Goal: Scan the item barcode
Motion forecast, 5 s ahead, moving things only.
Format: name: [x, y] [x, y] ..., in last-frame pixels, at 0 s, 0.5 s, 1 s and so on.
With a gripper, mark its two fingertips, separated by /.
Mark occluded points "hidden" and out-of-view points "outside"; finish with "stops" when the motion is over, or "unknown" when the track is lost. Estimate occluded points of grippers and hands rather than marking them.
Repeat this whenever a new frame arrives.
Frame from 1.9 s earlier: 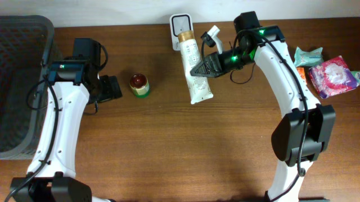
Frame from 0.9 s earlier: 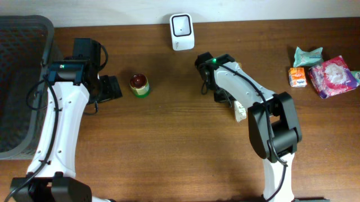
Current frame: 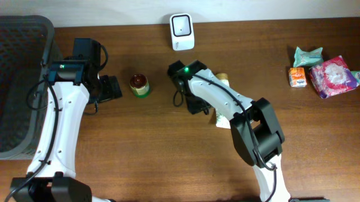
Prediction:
white tube with gold cap: [224, 101] [224, 101] [223, 101] [216, 89] [200, 41] [189, 35] [177, 30] [184, 30] [231, 35] [287, 59] [311, 82]
robot's right gripper: [203, 109]/[217, 105] [218, 96]/[242, 93] [218, 101]/[234, 99] [220, 102]/[220, 102] [199, 38]/[200, 38] [174, 29]/[174, 29] [176, 29]/[176, 29] [176, 30]/[176, 30] [206, 23]/[206, 23] [309, 57]/[309, 57] [317, 61]/[326, 64]

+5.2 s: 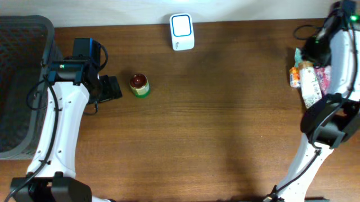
small jar with green lid: [139, 85] [139, 85] [139, 85] [139, 85] [140, 86] [141, 86] [143, 85] [146, 83] [147, 83] [154, 87] [173, 92]
robot's right gripper: [301, 59]/[311, 63] [214, 62]/[239, 63] [166, 67]/[190, 63] [131, 78]/[155, 70] [129, 81]/[152, 75] [124, 87]/[147, 79] [147, 94]/[164, 87] [130, 82]/[154, 74] [131, 78]/[155, 70] [142, 82]/[155, 77] [172, 97]/[184, 93]

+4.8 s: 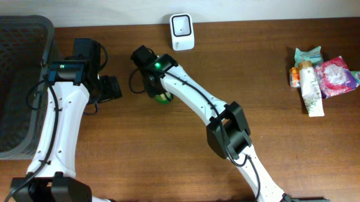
small jar with green lid: [162, 92] [189, 92] [200, 93] [200, 93] [200, 93] [200, 93] [200, 93] [198, 93] [193, 95] [210, 95] [221, 90]
robot's right gripper: [155, 91]/[167, 86] [191, 93]/[209, 88] [191, 84]/[217, 77] [211, 63]/[241, 58] [219, 73]/[236, 75] [191, 86]/[212, 86] [177, 86]/[200, 75] [193, 97]/[211, 86] [189, 99]/[201, 93] [206, 91]/[219, 95] [221, 76]/[245, 78]

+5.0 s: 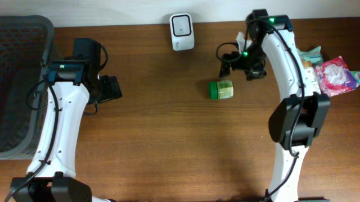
small jar with green lid: [221, 90] [221, 90] [221, 90] [221, 90] [222, 91] [218, 92] [213, 93] [210, 94] stops
robot's right gripper: [221, 76]/[245, 78] [199, 81]/[225, 73] [215, 83]/[241, 78] [214, 86]/[239, 85] [209, 91]/[233, 90] [208, 94]/[227, 94] [200, 88]/[218, 89] [181, 91]/[192, 97] [200, 90]/[219, 97] [211, 73]/[235, 73] [208, 69]/[235, 74]

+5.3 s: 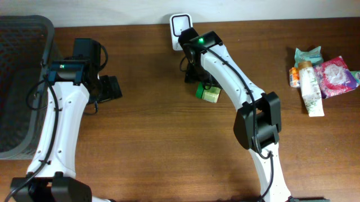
small jar with green lid: [208, 93] [208, 92] [208, 94] [191, 94] [182, 92] [192, 90] [192, 90] [192, 90] [192, 90] [192, 90] [195, 95]
robot's right gripper: [196, 81]/[221, 86] [198, 89]/[221, 94] [198, 91]/[221, 96] [179, 93]/[199, 95] [178, 92]/[192, 102] [200, 77]/[223, 79] [193, 89]/[217, 81] [177, 87]/[202, 85] [179, 78]/[202, 88] [183, 75]/[198, 93] [191, 91]/[206, 105]

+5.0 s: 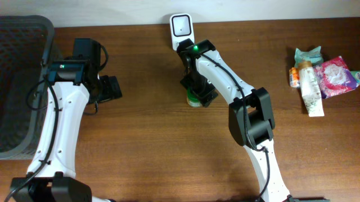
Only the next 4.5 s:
robot's right gripper: [191, 91]/[206, 105] [185, 92]/[200, 94] [184, 98]/[206, 89] [180, 83]/[199, 100] [185, 84]/[198, 104] [186, 90]/[198, 101] [182, 96]/[204, 89] [181, 78]/[207, 72] [179, 73]/[206, 68] [196, 57]/[221, 68]

